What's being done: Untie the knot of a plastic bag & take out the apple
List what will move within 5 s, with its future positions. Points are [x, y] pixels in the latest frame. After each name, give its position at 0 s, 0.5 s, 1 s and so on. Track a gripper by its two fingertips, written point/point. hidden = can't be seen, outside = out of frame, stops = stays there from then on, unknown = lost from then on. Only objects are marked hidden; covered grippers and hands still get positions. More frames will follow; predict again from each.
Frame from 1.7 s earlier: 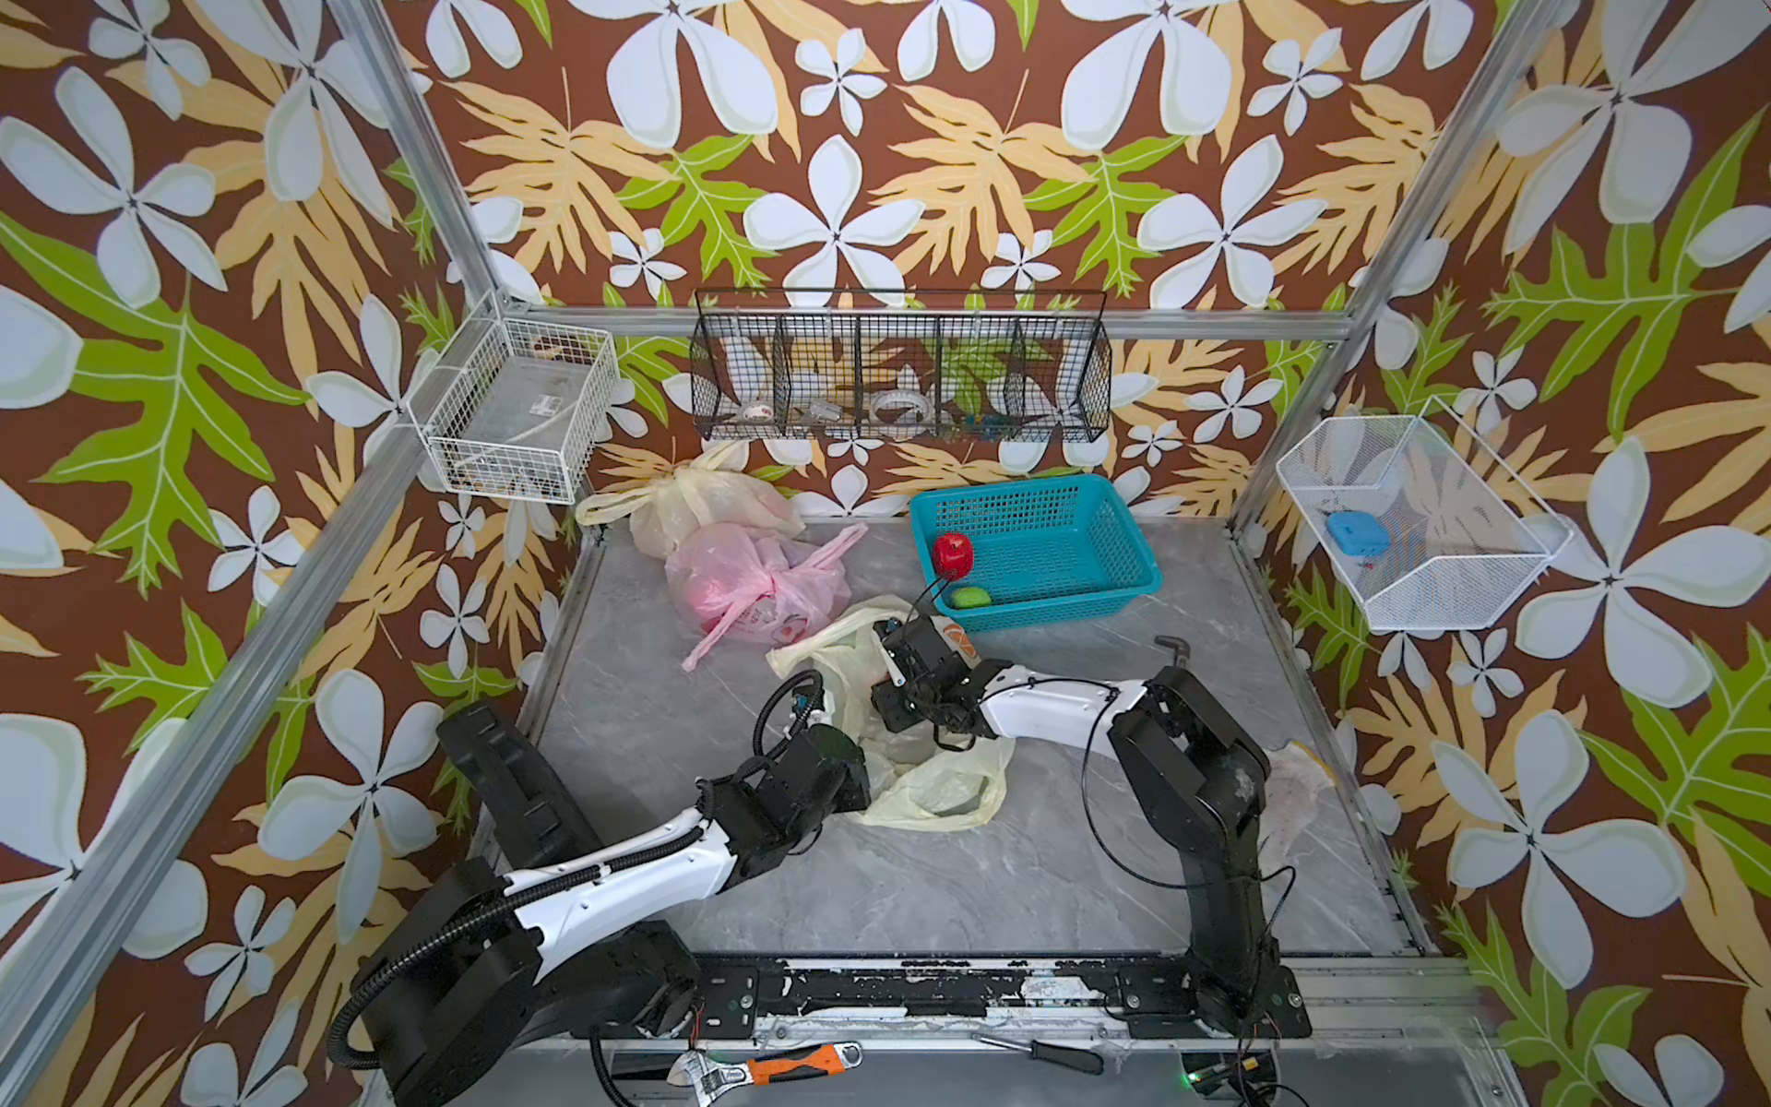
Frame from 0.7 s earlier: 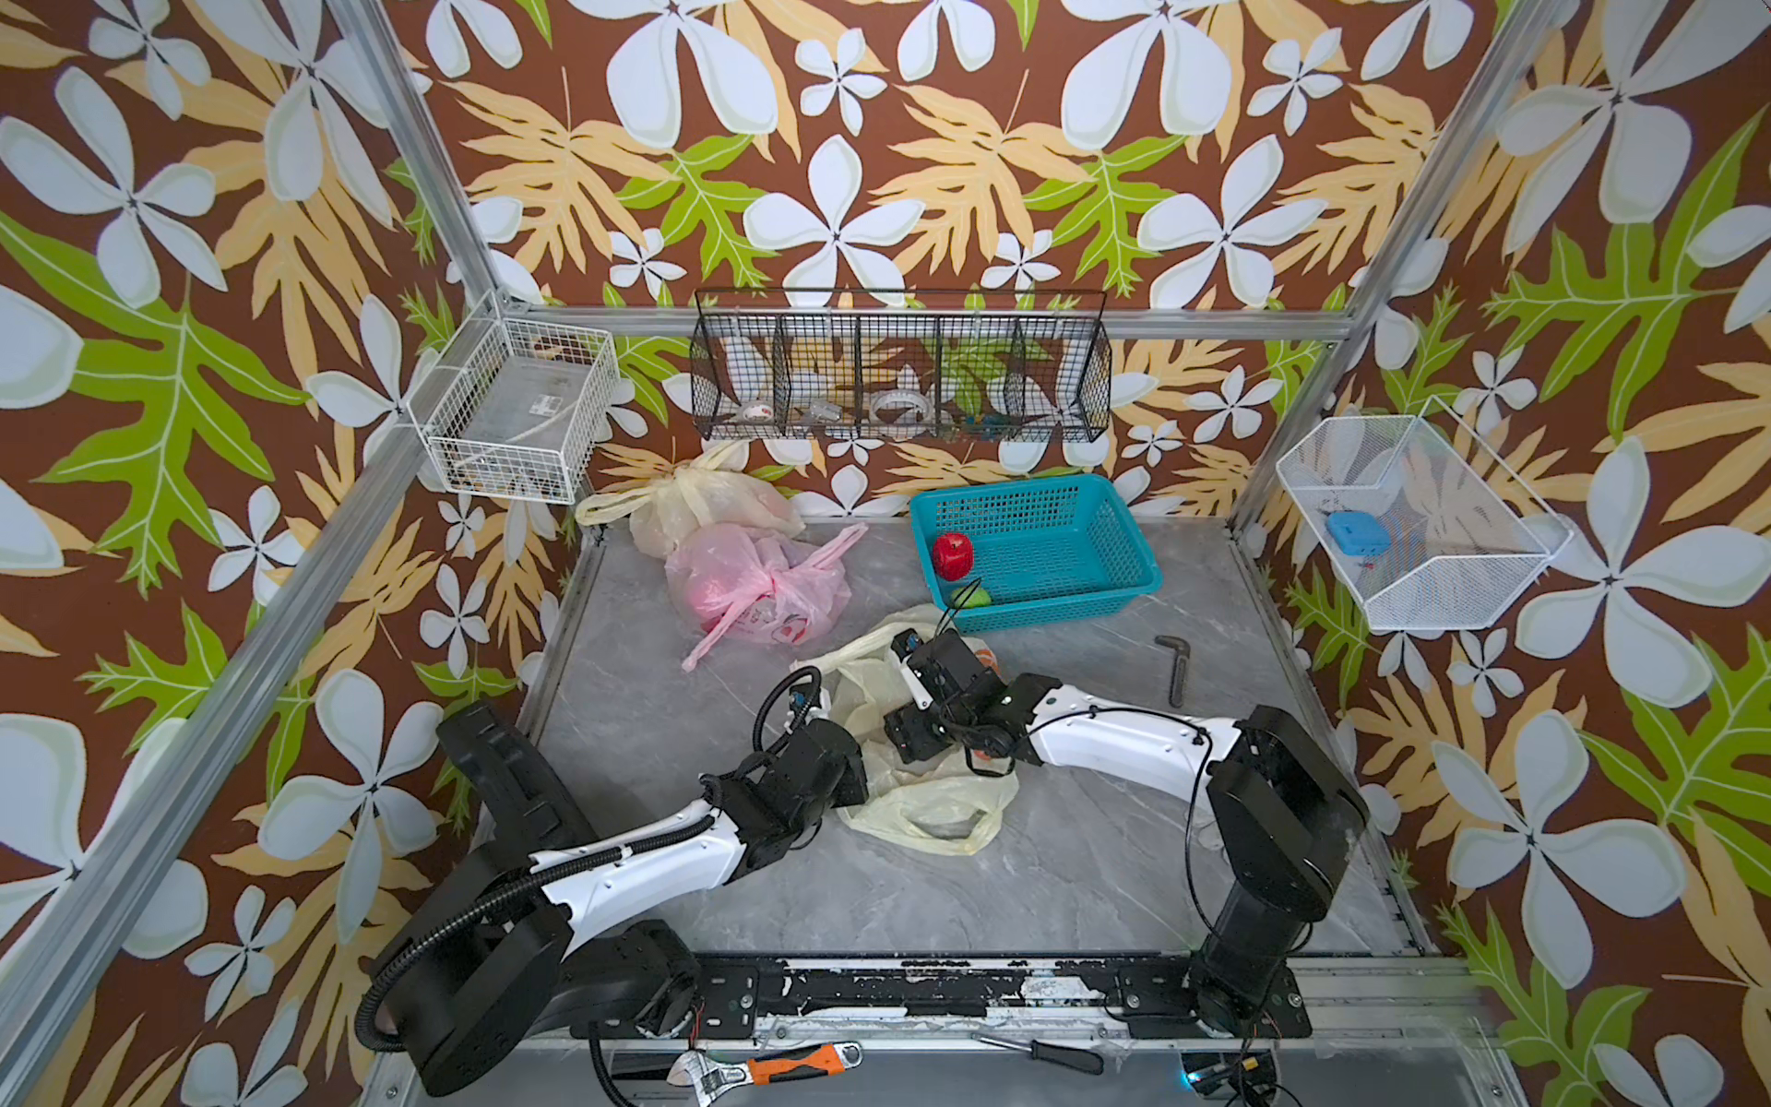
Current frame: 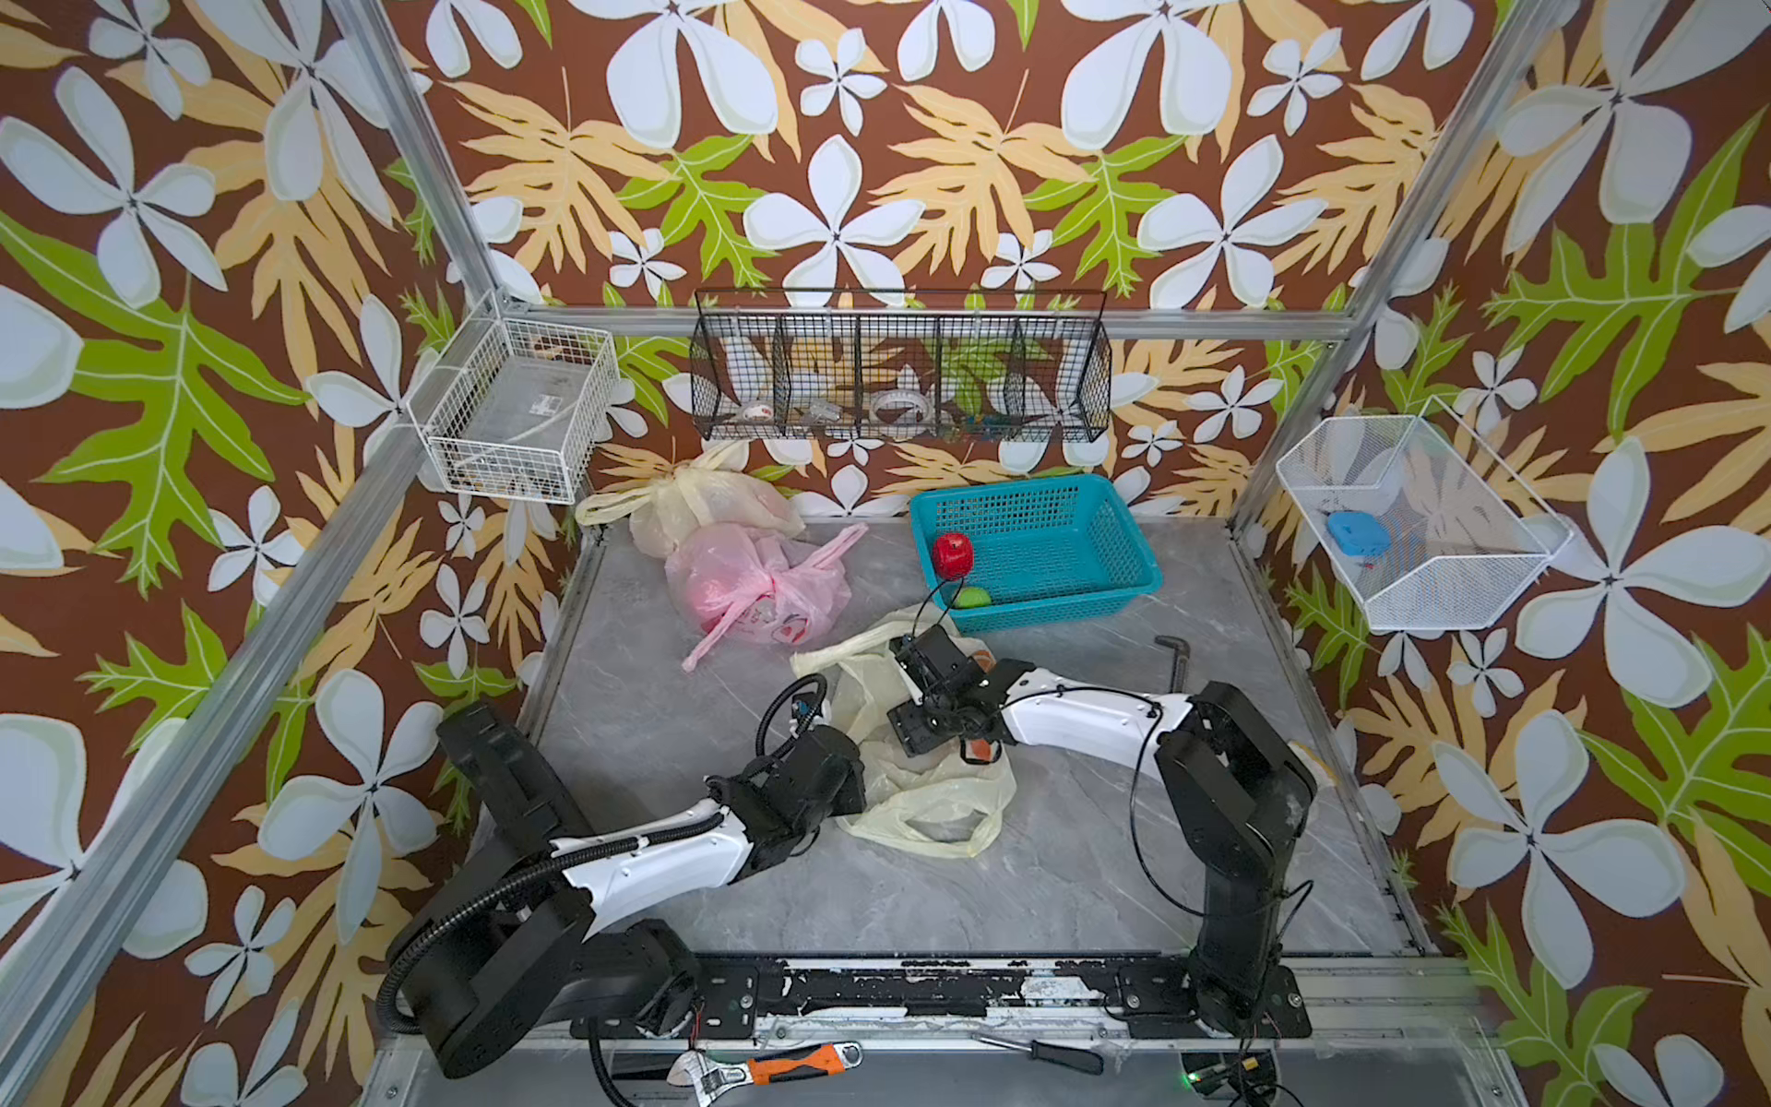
pale yellow plastic bag: [910, 736] [905, 727] [900, 719] [902, 700] [905, 678] [897, 692] [888, 711] [885, 727] stops
red apple: hidden hidden [908, 695] [943, 632] [988, 553] hidden hidden hidden [1082, 556] stops
robot's left gripper: [846, 768]/[848, 768] [849, 745]/[851, 745] [840, 744]/[843, 743] [838, 734]/[840, 734] [829, 699]/[831, 698] [825, 714]/[828, 714] [819, 747]/[821, 747] [824, 785]/[826, 785] stops
robot's right gripper: [896, 731]/[937, 709] [896, 731]/[922, 714] [901, 726]/[927, 703] [960, 620]/[991, 607] [975, 562]/[1006, 557] [955, 563]/[1003, 553] [938, 602]/[986, 588] [893, 716]/[917, 703] [892, 701]/[915, 690] [886, 692]/[923, 676] [877, 693]/[922, 677]

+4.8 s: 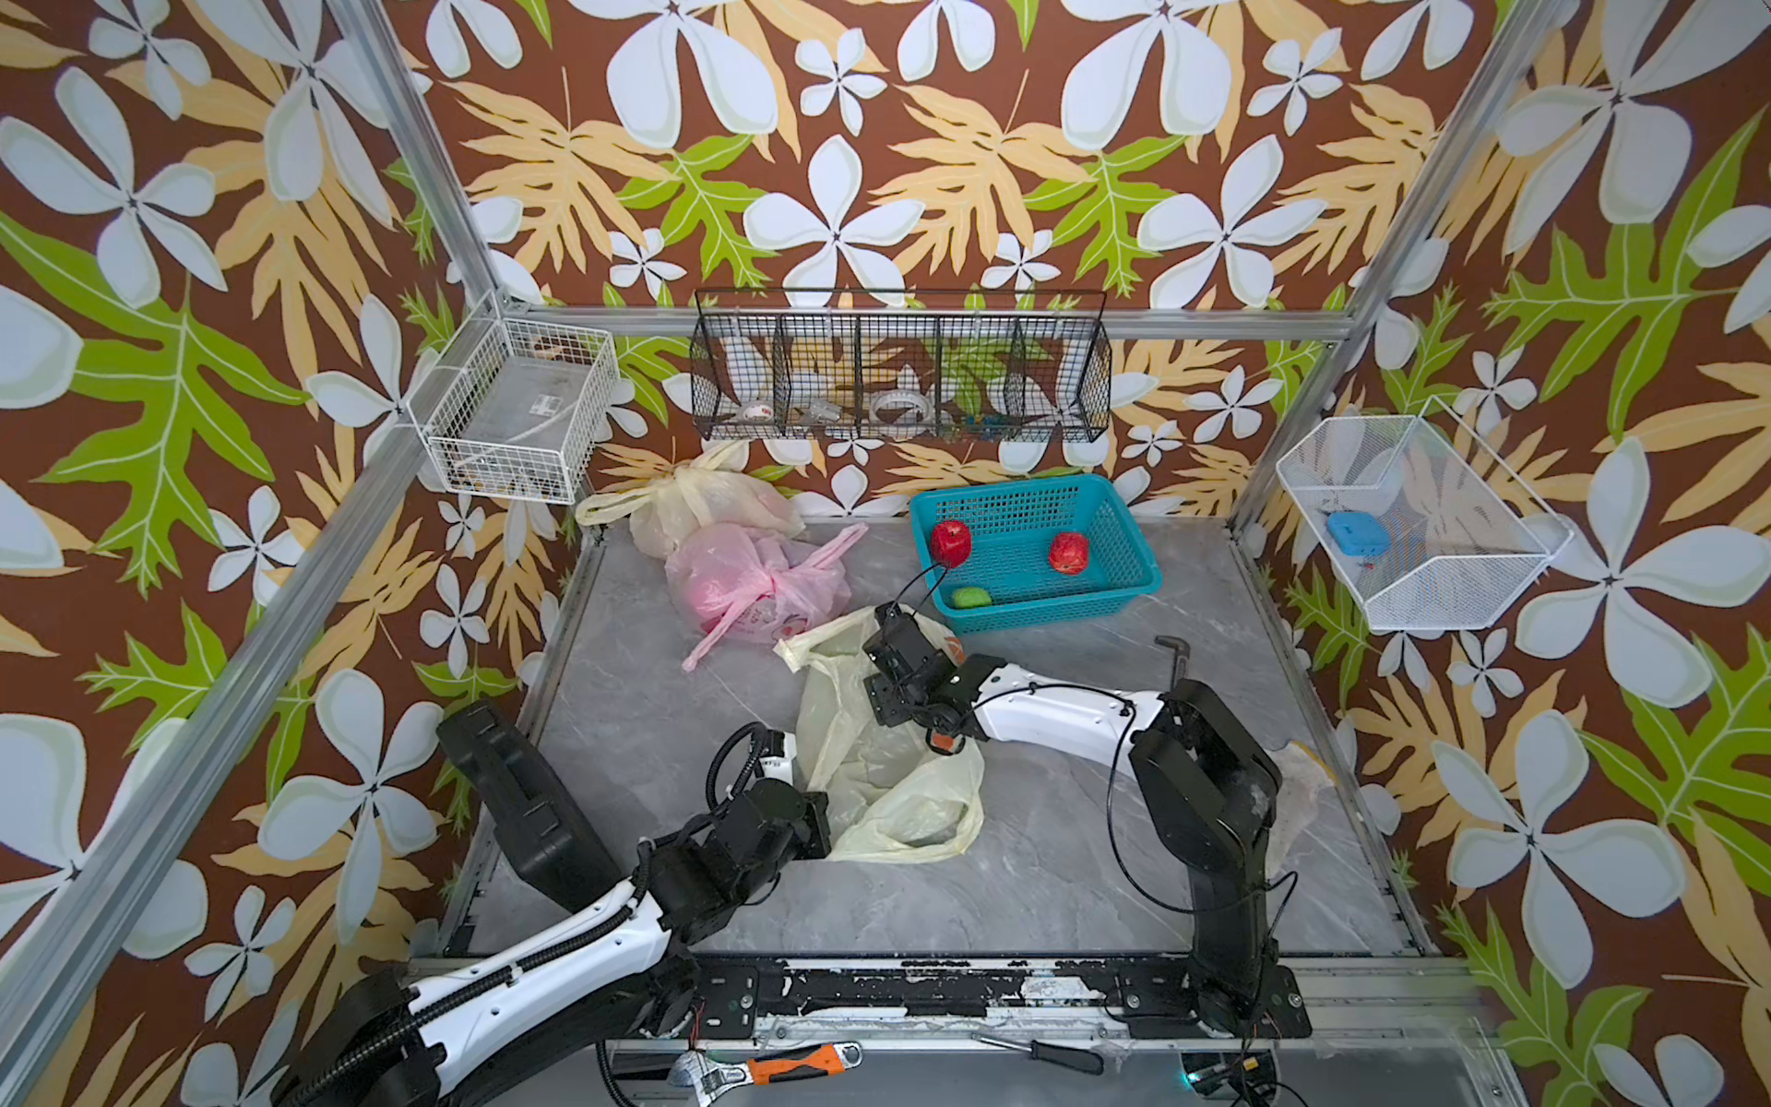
pale yellow plastic bag: [885, 739] [884, 738] [883, 737] [882, 739] [880, 738] [878, 727] [883, 716] [881, 701] [883, 698] [887, 705] [891, 711]
light green apple: hidden hidden hidden hidden [878, 684] [885, 690] [926, 655] [994, 606] hidden hidden hidden
robot's left gripper: [824, 799]/[826, 799] [821, 800]/[823, 800] [822, 800]/[824, 800] [818, 798]/[820, 798] [815, 778]/[817, 778] [818, 776]/[820, 776] [824, 757]/[827, 756] [802, 726]/[805, 726] [804, 729]/[807, 728] [814, 735]/[816, 735] [826, 747]/[829, 747]
robot's right gripper: [877, 690]/[921, 673] [890, 681]/[926, 670] [880, 692]/[926, 678] [880, 705]/[926, 693] [865, 704]/[893, 694] [875, 715]/[905, 700] [912, 673]/[945, 657] [993, 612]/[1027, 605] [982, 585]/[1014, 582] [938, 569]/[983, 563] [952, 565]/[1000, 558]

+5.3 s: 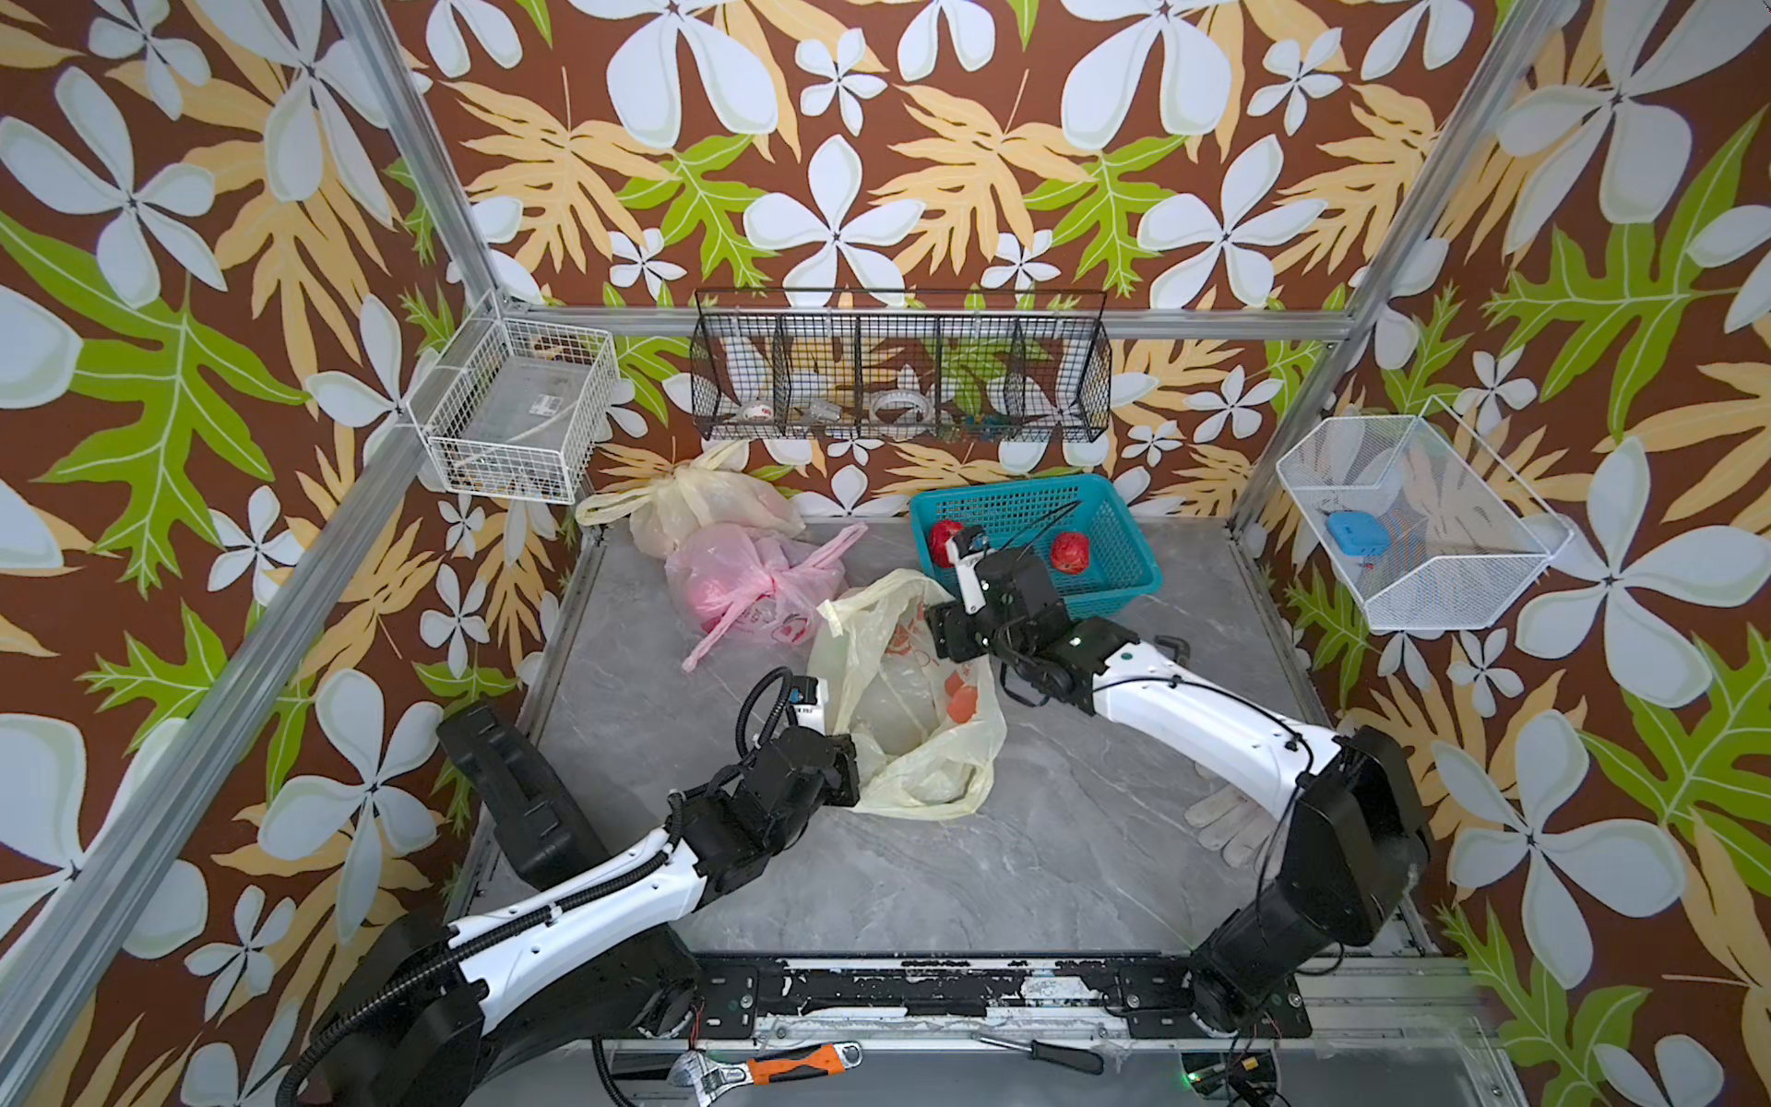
pale yellow plastic bag: [905, 697] [896, 708] [889, 705] [879, 706] [873, 725] [879, 723] [892, 700] stops
large green fruit: hidden hidden hidden [836, 673] [846, 676] [856, 687] [863, 701] [869, 700] [917, 648] [992, 586] [1007, 567]
robot's left gripper: [846, 740]/[849, 740] [837, 750]/[840, 750] [844, 767]/[846, 768] [831, 766]/[833, 766] [811, 773]/[814, 774] [821, 760]/[824, 760] [839, 744]/[841, 744] [836, 768]/[838, 768] [840, 751]/[843, 751] [837, 755]/[839, 755] [813, 762]/[816, 762]
robot's right gripper: [924, 617]/[969, 603] [859, 697]/[879, 687] [818, 655]/[863, 639] [807, 678]/[847, 662] [830, 690]/[862, 675] [850, 707]/[886, 683] [850, 722]/[887, 691] [865, 722]/[899, 694] [875, 688]/[910, 655] [998, 583]/[1042, 578] [971, 567]/[1014, 566]

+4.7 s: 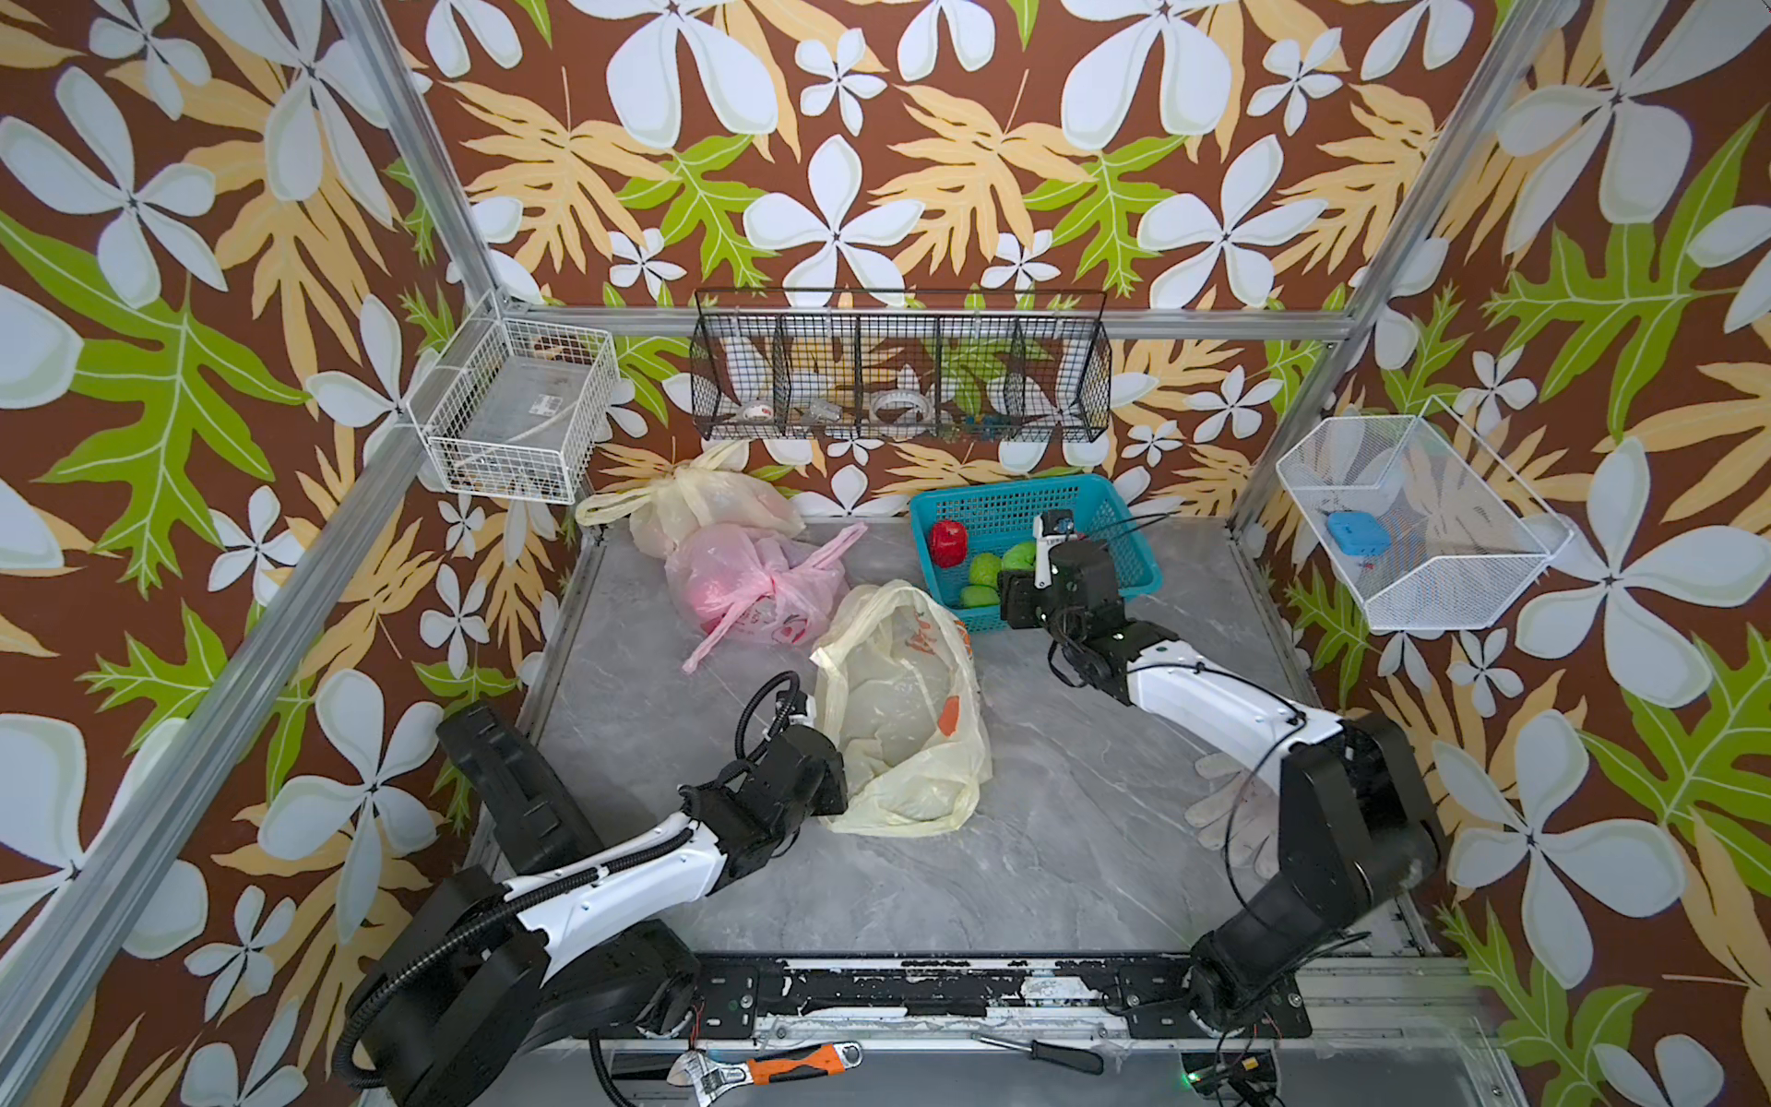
pale yellow plastic bag: [899, 711] [896, 709] [892, 707] [856, 681] [742, 659] [652, 660] [625, 634] [636, 637] stops
pink plastic bag: [756, 584] [756, 584] [756, 584] [756, 584] [764, 581] [763, 583] [756, 587] [822, 628] [850, 700] [858, 711] [878, 713]
light green apple: [988, 570] hidden hidden hidden [1032, 570] stops
large green fruit: [1021, 565] [997, 568] [973, 571] [961, 571] hidden hidden [960, 570] stops
robot's left gripper: [829, 764]/[832, 764] [808, 763]/[810, 763] [822, 769]/[825, 769] [799, 689]/[802, 689] [633, 644]/[636, 643] [567, 621]/[570, 620] [522, 608]/[547, 595] [514, 612]/[555, 591] [576, 599]/[621, 582] [816, 650]/[858, 652] [876, 706]/[885, 707]
robot's right gripper: [999, 576]/[1039, 575] [960, 563]/[1008, 562] [958, 567]/[1007, 563] [964, 584]/[1013, 578] [886, 599]/[931, 584] [810, 589]/[853, 568] [802, 599]/[809, 595] [855, 632]/[857, 630] [903, 709]/[923, 692] [886, 715]/[925, 683] [932, 722]/[937, 718]

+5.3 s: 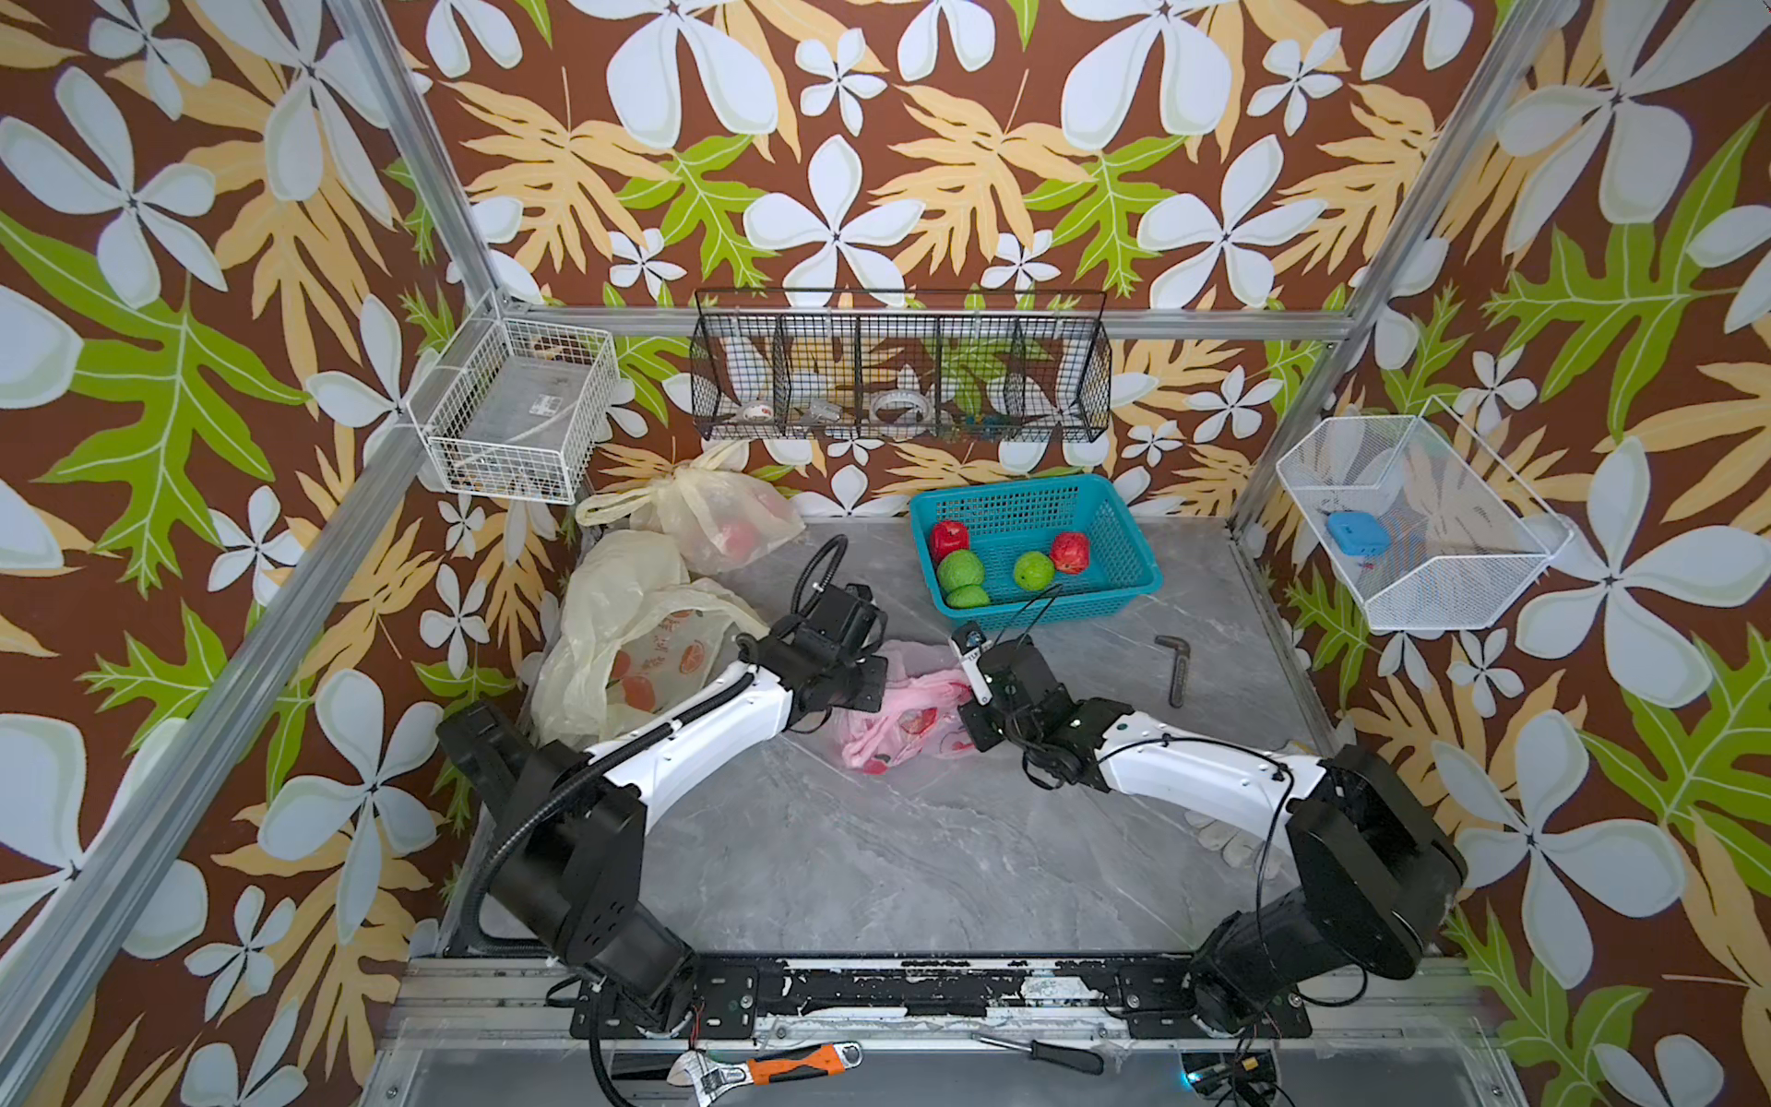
pink plastic bag: [899, 708] [922, 698] [930, 697] [919, 708] [913, 715] [902, 733] [895, 745] [890, 747] [890, 747] [884, 743] [896, 720]
robot's left gripper: [863, 680]/[866, 681] [821, 707]/[824, 708] [816, 722]/[839, 727] [878, 695]/[917, 714] [892, 717]/[910, 729] [873, 727]/[875, 729] [879, 744]/[882, 745] [892, 725]/[894, 727] [880, 739]/[882, 741] [875, 726]/[878, 728] [821, 716]/[856, 741]
robot's right gripper: [973, 693]/[974, 692] [1022, 698]/[1024, 697] [1021, 664]/[1040, 661] [991, 670]/[1031, 650] [965, 659]/[986, 647] [975, 615]/[977, 614] [948, 646]/[979, 624] [910, 675]/[931, 650] [955, 672]/[979, 646] [933, 654]/[934, 653] [967, 617]/[968, 616]

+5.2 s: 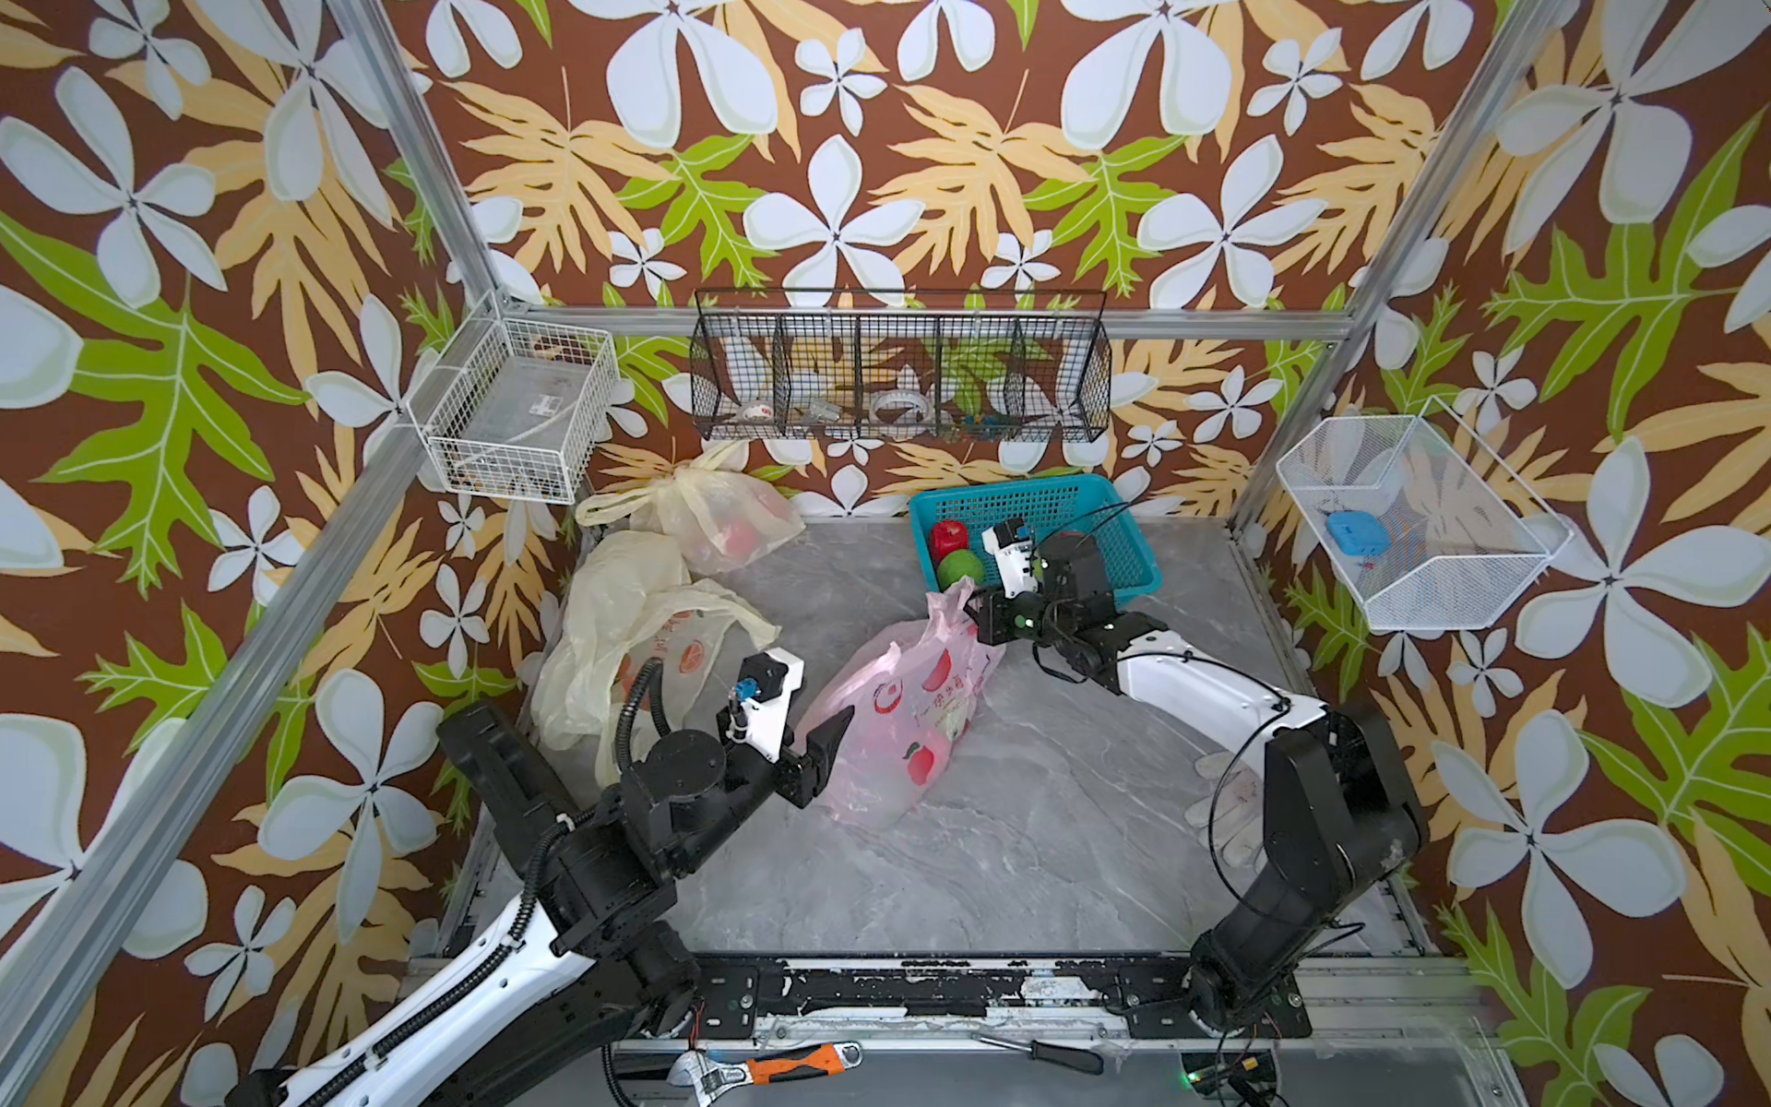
pink plastic bag: [902, 711] [899, 700] [896, 708] [908, 708] [916, 716] [921, 725] [927, 751] [927, 768] [928, 780] stops
robot's left gripper: [808, 683]/[853, 709] [873, 672]/[879, 675] [895, 768]/[898, 770] [910, 768]/[919, 775] [843, 687]/[892, 714] [895, 725]/[936, 746] [876, 735]/[878, 736] [846, 758]/[882, 764] [844, 812]/[880, 819] [843, 837]/[855, 838] [821, 841]/[860, 843]
robot's right gripper: [958, 602]/[961, 602] [944, 598]/[975, 588] [951, 660]/[1009, 654] [899, 722]/[927, 719] [935, 759]/[936, 759] [944, 771]/[946, 771] [968, 851]/[969, 851] [975, 879]/[994, 870] [963, 834]/[974, 829] [888, 838]/[898, 832] [860, 839]/[899, 804]

